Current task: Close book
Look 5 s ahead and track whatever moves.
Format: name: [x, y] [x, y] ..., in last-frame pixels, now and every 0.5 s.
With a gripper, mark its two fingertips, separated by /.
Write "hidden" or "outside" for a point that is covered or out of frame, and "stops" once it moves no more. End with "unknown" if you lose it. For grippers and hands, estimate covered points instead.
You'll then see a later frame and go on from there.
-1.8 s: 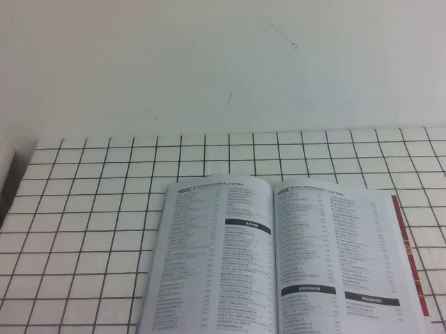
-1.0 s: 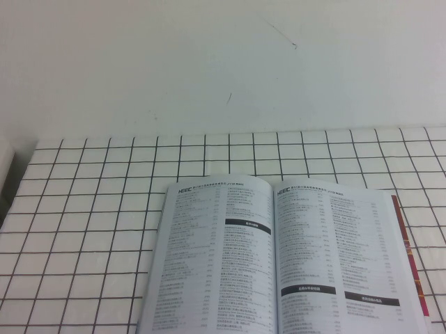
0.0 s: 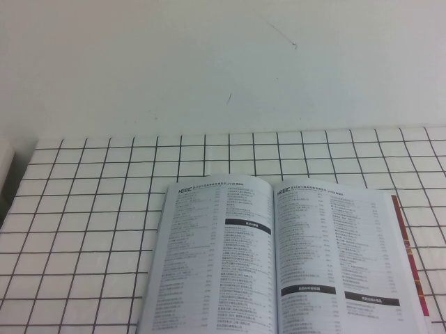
white catalogue book: [279, 260] [279, 260] [279, 260] [279, 260] [279, 260] [279, 260] [279, 260] [279, 260] [281, 260] [284, 259] [285, 253]
left gripper: outside outside outside outside outside outside [67, 251]/[68, 267] [124, 250]/[123, 264] [136, 256]/[136, 267] [149, 259]/[149, 270] [175, 247]/[175, 257]
right gripper: outside outside outside outside outside outside [383, 224]/[387, 239] [317, 251]/[327, 265] [306, 281]/[315, 292] [304, 288]/[312, 298] [304, 289]/[312, 299]

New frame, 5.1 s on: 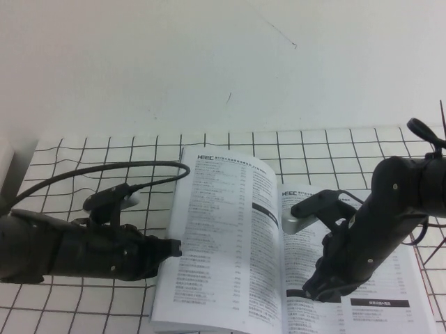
white catalogue book: [286, 252] [317, 245] [358, 262] stops
left gripper: [180, 244]/[180, 253] [185, 203]/[186, 213] [186, 151]/[186, 164] [72, 202]/[72, 217] [14, 249]/[14, 264] [40, 292]/[39, 302] outside outside outside outside outside
right gripper: [304, 289]/[312, 299] [307, 285]/[316, 295] [412, 106]/[413, 134] outside outside outside outside outside outside outside outside

